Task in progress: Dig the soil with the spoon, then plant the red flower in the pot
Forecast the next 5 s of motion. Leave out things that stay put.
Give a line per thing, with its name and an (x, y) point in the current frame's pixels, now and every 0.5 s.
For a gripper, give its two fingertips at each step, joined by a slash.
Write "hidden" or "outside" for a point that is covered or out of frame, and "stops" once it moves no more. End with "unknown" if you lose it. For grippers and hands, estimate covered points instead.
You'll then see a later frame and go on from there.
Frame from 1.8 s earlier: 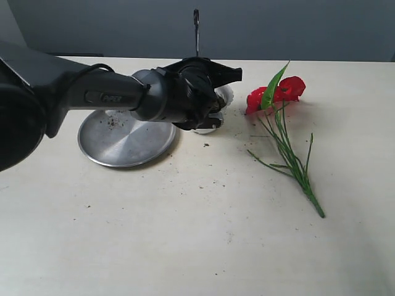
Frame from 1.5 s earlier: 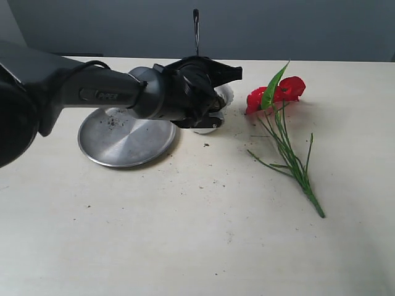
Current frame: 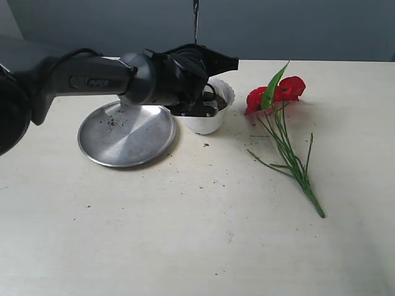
metal spoon: (197, 54) (201, 62) (204, 68) (204, 69) (208, 55) (207, 55) (207, 64) (203, 73) (204, 73) (202, 63) (197, 57)
white pot of soil: (204, 105) (204, 105) (204, 105) (201, 112) (199, 115) stops
black robot gripper: (199, 68)/(195, 68) (202, 75)/(198, 75) (206, 80)/(201, 80) (206, 81)/(202, 81) (209, 69)/(205, 69) (208, 68)/(204, 68) (207, 77)/(203, 76) (205, 85)/(200, 84) (205, 86)/(201, 86) (204, 77)/(200, 77) (201, 71)/(197, 72)

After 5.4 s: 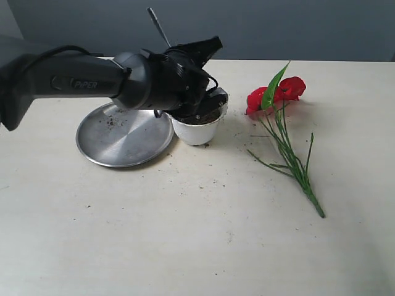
metal spoon: (184, 64) (183, 68) (182, 73) (181, 77) (180, 77) (180, 79) (176, 92) (172, 102) (173, 103) (173, 104) (181, 100)
white pot of soil: (197, 115) (197, 115) (197, 115) (197, 115) (197, 115) (197, 115) (195, 113) (192, 110) (191, 109) stops
black robot gripper: (193, 74)/(189, 76) (192, 74)/(190, 77) (192, 74)/(191, 77) (192, 73)/(192, 78) (191, 73)/(192, 78) (191, 75)/(192, 80) (186, 86)/(188, 90) (182, 94)/(184, 98) (182, 95)/(184, 99) (182, 96)/(184, 99) (187, 92)/(189, 96)

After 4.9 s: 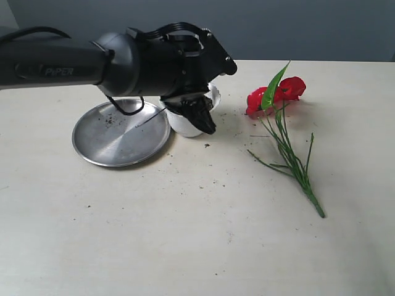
metal spoon: (179, 100) (187, 99) (188, 99) (187, 99) (172, 96) (157, 92) (141, 89) (101, 95) (115, 114) (118, 125) (115, 123)
black robot gripper: (186, 92)/(188, 96) (190, 92)/(193, 95) (190, 92)/(193, 94) (188, 92)/(192, 94) (172, 90)/(176, 92) (156, 89)/(160, 91) (140, 87)/(144, 89) (99, 95)/(103, 96) (113, 112)/(117, 112) (117, 123)/(121, 124) (114, 121)/(117, 121)

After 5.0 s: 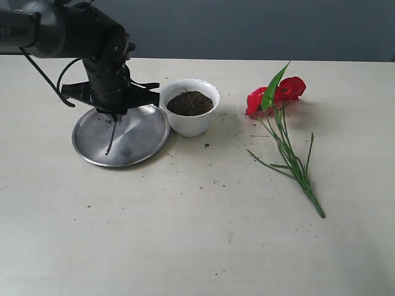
metal spoon: (115, 123) (112, 125) (113, 131) (115, 137) (116, 136) (119, 134) (121, 132) (122, 130) stops
black robot gripper: (114, 121)/(117, 121) (111, 122)/(115, 123) (112, 129)/(116, 130) (114, 135)/(118, 136) (115, 134)/(120, 135) (115, 132)/(122, 133) (114, 130)/(125, 131) (112, 121)/(125, 123) (102, 98)/(114, 100) (96, 90)/(105, 91) (89, 53)/(96, 54)

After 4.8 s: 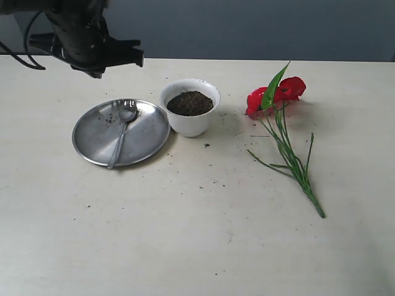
black robot gripper: (94, 78)/(101, 78) (85, 29)/(92, 30) outside outside outside outside outside outside outside outside outside

